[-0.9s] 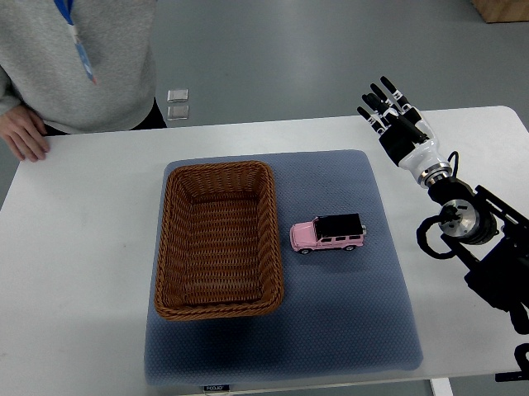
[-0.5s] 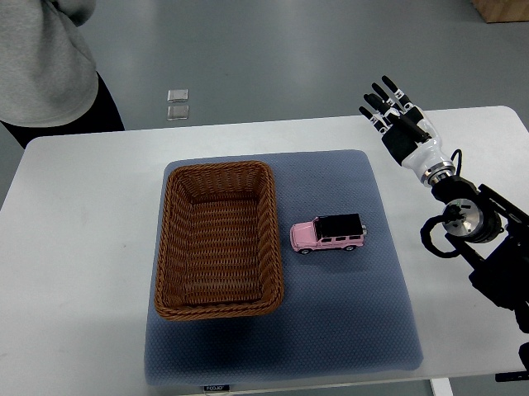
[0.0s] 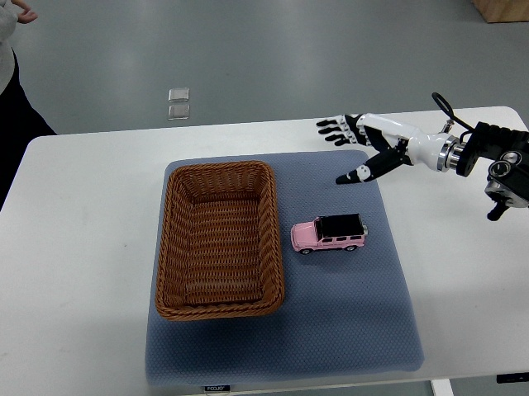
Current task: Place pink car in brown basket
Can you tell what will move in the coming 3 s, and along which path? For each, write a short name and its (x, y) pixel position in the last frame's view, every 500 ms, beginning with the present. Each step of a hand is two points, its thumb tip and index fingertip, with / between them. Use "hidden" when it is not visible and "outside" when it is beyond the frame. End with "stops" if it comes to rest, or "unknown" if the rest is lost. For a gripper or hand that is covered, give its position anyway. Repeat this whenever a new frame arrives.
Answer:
pink toy car: (328, 233) (328, 233) (328, 234) (328, 234) (319, 185) (266, 181) (225, 213)
white and black robot hand: (337, 181)/(317, 125) (356, 242)/(322, 192) (349, 254)/(319, 207) (345, 247)/(326, 217) (336, 198)/(318, 165) (284, 193)/(267, 158) (243, 223)/(226, 189)

